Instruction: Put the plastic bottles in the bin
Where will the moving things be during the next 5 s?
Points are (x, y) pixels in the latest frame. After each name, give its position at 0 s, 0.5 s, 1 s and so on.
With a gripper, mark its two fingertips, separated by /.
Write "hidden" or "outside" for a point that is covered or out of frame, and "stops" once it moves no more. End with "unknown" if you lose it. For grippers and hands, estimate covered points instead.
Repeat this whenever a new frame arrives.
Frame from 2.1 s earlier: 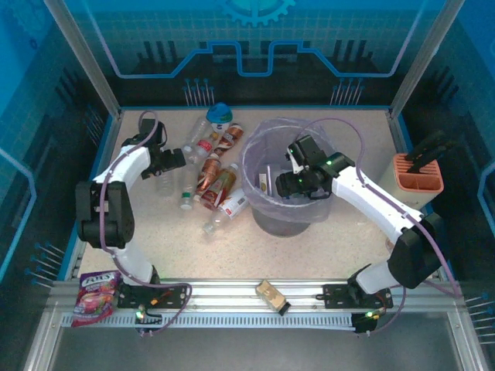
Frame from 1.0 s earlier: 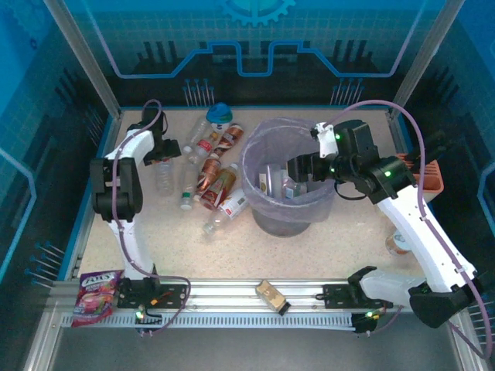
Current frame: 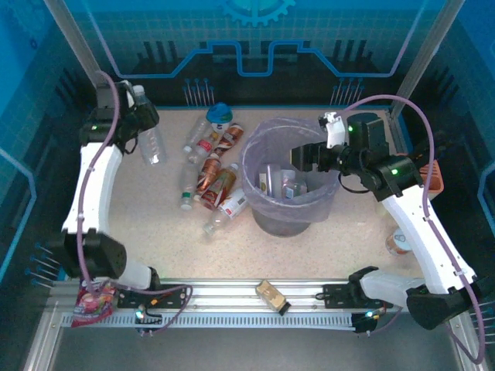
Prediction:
clear bottle with red and white label: (148, 127) (194, 118) (206, 117) (226, 117) (263, 119) (285, 133) (286, 165) (289, 177) (291, 181) stops
left gripper: (156, 117)/(138, 118) (194, 107)/(180, 97) (205, 107)/(191, 98) (208, 111)/(193, 103) (200, 120)/(183, 116) (198, 132)/(178, 129) (204, 146)/(180, 144) (206, 155)/(182, 154) (207, 164)/(181, 164) (202, 172)/(178, 173) (199, 177)/(176, 179)
right gripper: (292, 157)/(306, 149) (247, 136)/(268, 120) (222, 134)/(238, 120) (222, 134)/(237, 122) (256, 137)/(273, 127) (277, 150)/(294, 141) (277, 177)/(295, 168) (280, 178)/(298, 170) (280, 176)/(300, 168) (283, 170)/(303, 162) (285, 166)/(304, 158)

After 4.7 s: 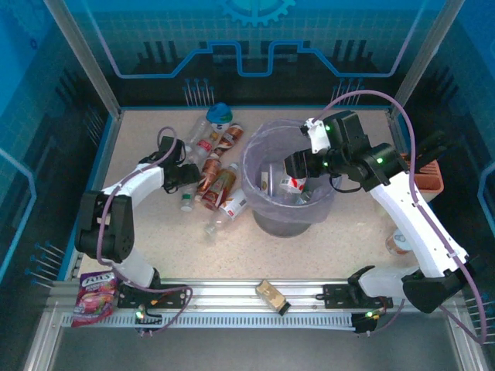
clear bottle with green label: (189, 186) (186, 189) (186, 182) (193, 164) (220, 155) (224, 151) (249, 143) (274, 134) (292, 134) (281, 168) (277, 176)
left gripper: (199, 175)/(176, 177) (198, 178)/(177, 180) (195, 172)/(178, 172) (201, 156)/(185, 153) (227, 156)/(209, 146) (234, 155)/(216, 145) (231, 174)/(212, 164) (229, 192)/(209, 184) (227, 209)/(207, 203) (227, 224)/(207, 216) (228, 228)/(209, 220)
right gripper: (285, 166)/(304, 158) (286, 166)/(304, 158) (284, 158)/(303, 148) (268, 138)/(287, 124) (233, 130)/(250, 118) (227, 134)/(238, 124) (253, 127)/(264, 119) (278, 119)/(291, 114) (296, 121)/(309, 118) (281, 159)/(294, 155) (275, 164)/(293, 160)

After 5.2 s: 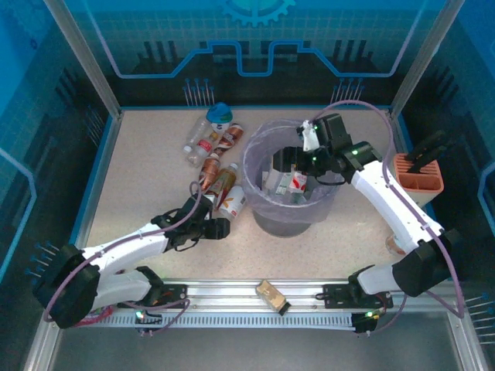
bottle with white and orange label: (228, 209) (228, 206) (221, 183) (213, 159) (218, 146) (231, 138) (233, 134) (268, 108) (292, 125) (272, 152) (267, 160)
left gripper: (229, 228)/(210, 220) (230, 226)/(217, 222) (224, 206)/(208, 201) (217, 186)/(200, 180) (220, 174)/(203, 167) (231, 168)/(215, 159) (241, 172)/(211, 157) (238, 169)/(208, 154) (219, 158)/(196, 150) (207, 141)/(186, 135) (211, 126)/(189, 122)
right gripper: (273, 162)/(295, 158) (290, 145)/(309, 141) (277, 140)/(296, 133) (264, 134)/(283, 125) (252, 127)/(269, 119) (239, 118)/(253, 112) (234, 115)/(248, 109) (272, 93)/(289, 89) (294, 109)/(310, 108) (270, 131)/(286, 129) (265, 143)/(282, 140)

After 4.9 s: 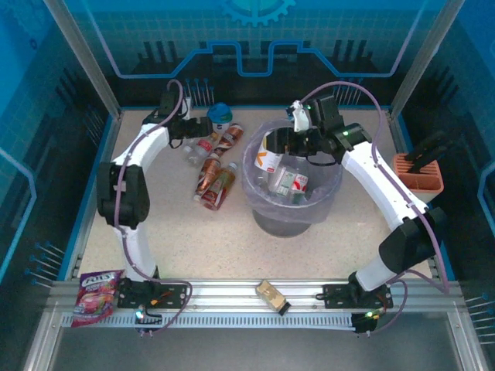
clear unlabelled bottle with white cap: (196, 134) (196, 134) (196, 134) (197, 125) (197, 116) (210, 121) (230, 136) (248, 127) (283, 119) (287, 169) (289, 184)
left gripper: (211, 126)/(189, 122) (213, 124)/(190, 121) (210, 130)/(190, 126) (209, 125)/(190, 122) (207, 121)/(190, 117) (218, 128)/(201, 122) (238, 142)/(218, 132) (237, 148)/(213, 134) (229, 163)/(204, 152) (219, 194)/(197, 185) (225, 198)/(203, 191)
right gripper: (265, 142)/(282, 140) (266, 147)/(286, 141) (291, 143)/(308, 138) (282, 139)/(299, 133) (274, 136)/(291, 128) (253, 130)/(269, 121) (231, 122)/(244, 115) (250, 112)/(263, 107) (286, 106)/(299, 102) (284, 152)/(299, 149) (277, 168)/(295, 165)

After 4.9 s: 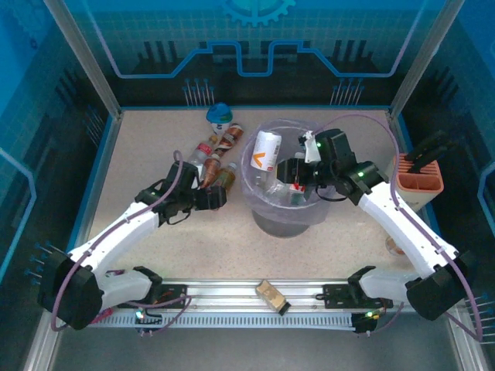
clear unlabelled bottle with white cap: (288, 184) (296, 186) (302, 193) stops
red and gold tea bottle: (220, 187) (220, 187) (222, 186) (226, 184) (217, 163) (217, 139) (230, 142) (257, 146) (284, 150) (312, 154) (311, 161)
left gripper: (225, 197)/(203, 190) (226, 199)/(203, 192) (230, 199)/(207, 191) (227, 200)/(213, 192) (221, 185)/(204, 179) (219, 169)/(198, 162) (228, 172)/(207, 162) (222, 171)/(201, 162) (216, 170)/(195, 162) (210, 169)/(189, 162) (210, 156)/(189, 151)
right gripper: (277, 172)/(294, 168) (278, 156)/(298, 152) (305, 143)/(321, 140) (323, 141)/(339, 139) (318, 135)/(335, 131) (253, 119)/(272, 112) (227, 125)/(244, 119) (251, 131)/(268, 124) (274, 138)/(292, 130) (298, 144)/(316, 135) (290, 144)/(313, 135)

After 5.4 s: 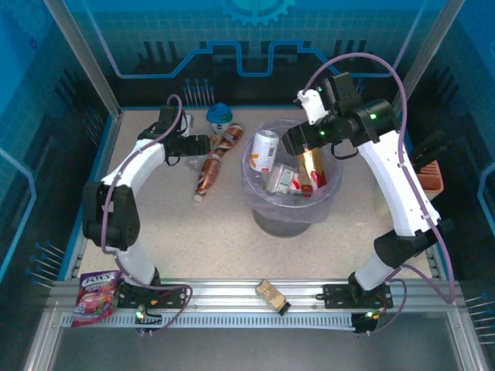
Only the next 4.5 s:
small bottle with red label and yellow cap: (201, 153) (200, 153) (199, 154) (200, 150) (212, 132) (218, 141) (222, 146) (232, 135) (273, 121) (300, 134)
left gripper: (209, 145)/(188, 142) (207, 149)/(189, 146) (206, 152)/(189, 149) (207, 153)/(191, 150) (214, 146)/(201, 140) (221, 154)/(206, 147) (225, 159)/(209, 152) (224, 160)/(204, 152) (219, 164)/(195, 156) (216, 178)/(194, 171)
right gripper: (285, 144)/(310, 134) (292, 145)/(316, 136) (299, 147)/(321, 138) (298, 144)/(319, 135) (271, 126)/(292, 117) (239, 125)/(257, 117) (217, 123)/(232, 117) (229, 112)/(244, 107) (275, 99)/(288, 96) (299, 113)/(312, 110)

